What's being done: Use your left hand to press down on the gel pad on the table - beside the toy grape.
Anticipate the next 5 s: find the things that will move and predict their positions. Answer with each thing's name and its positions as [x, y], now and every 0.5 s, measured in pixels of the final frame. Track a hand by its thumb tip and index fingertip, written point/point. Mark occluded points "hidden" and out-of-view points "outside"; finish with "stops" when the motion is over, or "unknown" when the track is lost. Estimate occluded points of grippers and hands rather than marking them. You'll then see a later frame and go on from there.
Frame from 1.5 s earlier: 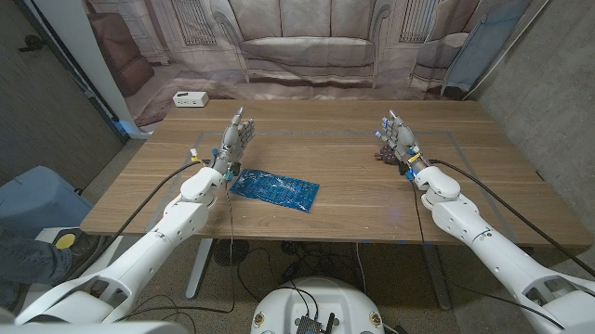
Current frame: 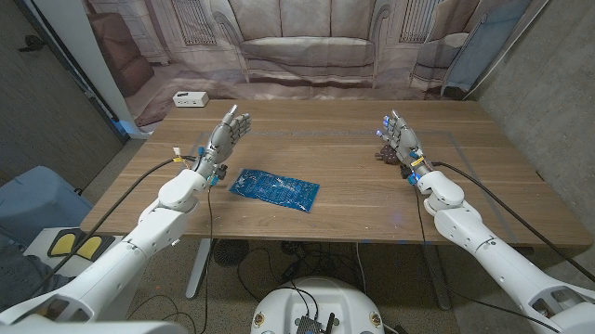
left robot hand: [236, 106]/[248, 115] [232, 111]/[246, 120] [228, 117]/[244, 124] [226, 123]/[244, 130] [228, 133]/[245, 137] [227, 140]/[245, 144] [229, 144]/[244, 147] [231, 147]/[243, 150] [236, 151]/[242, 152] [244, 155]/[242, 153] [247, 160]/[241, 154]

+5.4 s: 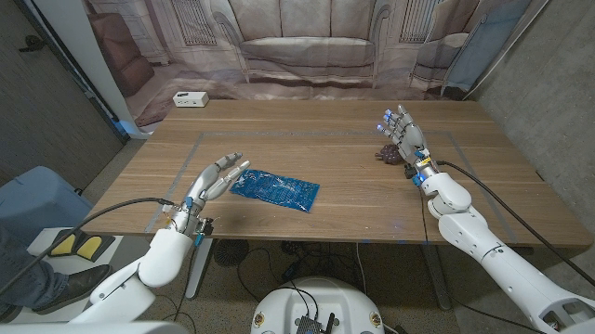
left robot hand: [249, 163]/[241, 154] [256, 168]/[242, 153] [262, 172]/[246, 155] [268, 174]/[250, 157] [271, 179]/[256, 161] [274, 184]/[259, 167] [278, 188]/[263, 171] [280, 192]/[266, 174] [282, 195]/[268, 178] [283, 197]/[268, 182] [284, 198]/[268, 184]

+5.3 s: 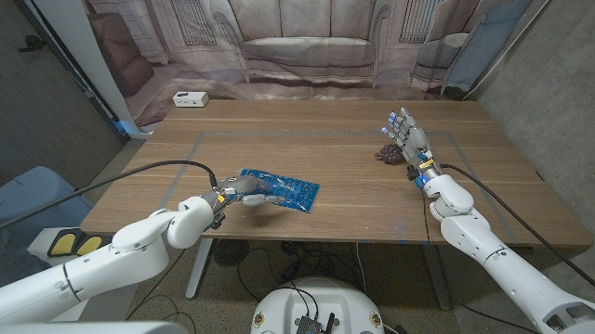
robot's left hand: [278, 192] [277, 193] [278, 196] [278, 198] [277, 202] [275, 205] [275, 208] [275, 210] [275, 207] [276, 202] [275, 196]

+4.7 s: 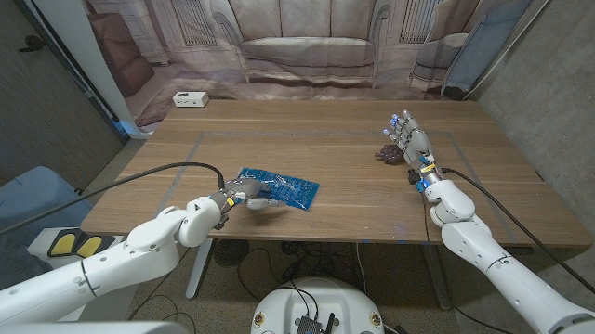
left robot hand: [284, 203]/[270, 190] [283, 200]/[268, 185] [283, 196]/[268, 179] [283, 190]/[268, 171] [283, 182]/[269, 164] [283, 174]/[269, 157] [282, 167]/[270, 151] [279, 160]/[269, 145] [274, 145]/[264, 133] [271, 130]/[263, 121] [267, 118]/[261, 113]

